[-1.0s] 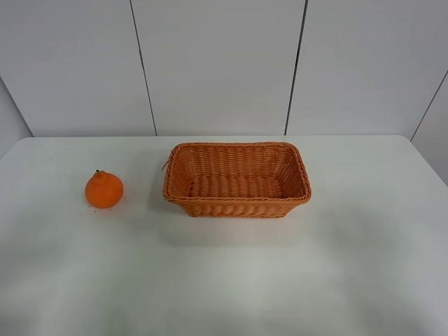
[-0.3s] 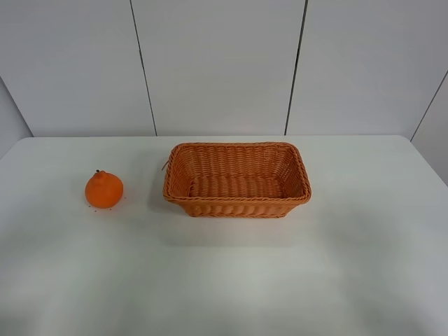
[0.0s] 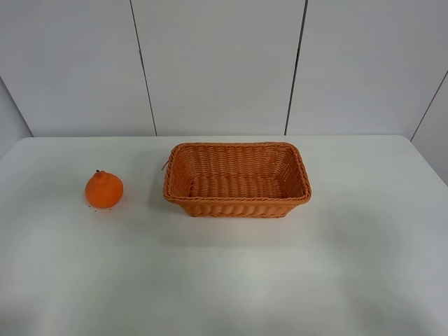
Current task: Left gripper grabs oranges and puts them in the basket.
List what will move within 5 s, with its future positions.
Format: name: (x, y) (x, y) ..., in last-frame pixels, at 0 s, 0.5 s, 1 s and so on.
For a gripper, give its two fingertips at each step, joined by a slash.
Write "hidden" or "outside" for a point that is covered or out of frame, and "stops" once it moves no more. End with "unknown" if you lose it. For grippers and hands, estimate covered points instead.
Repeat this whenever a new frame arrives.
orange with stem: (104, 190) (104, 190) (104, 190) (102, 190) (95, 171) (85, 124) (154, 126) (231, 162) (247, 176) (252, 183) (250, 183)
left black gripper: outside (13, 128)/(61, 126) (80, 162)/(113, 158) (88, 182)/(115, 183) (85, 162)/(104, 169) (72, 114)/(92, 122) (142, 116)/(160, 124) (223, 153)/(237, 161) (226, 164)/(251, 171) (208, 155)/(243, 161) (162, 113)/(196, 113)

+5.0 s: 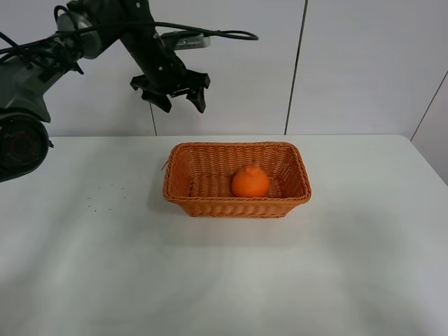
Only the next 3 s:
left black gripper: (168, 112)/(202, 113) (101, 120)/(133, 118) (74, 125)/(108, 121) (48, 141)/(86, 137) (0, 177)/(41, 174) outside outside

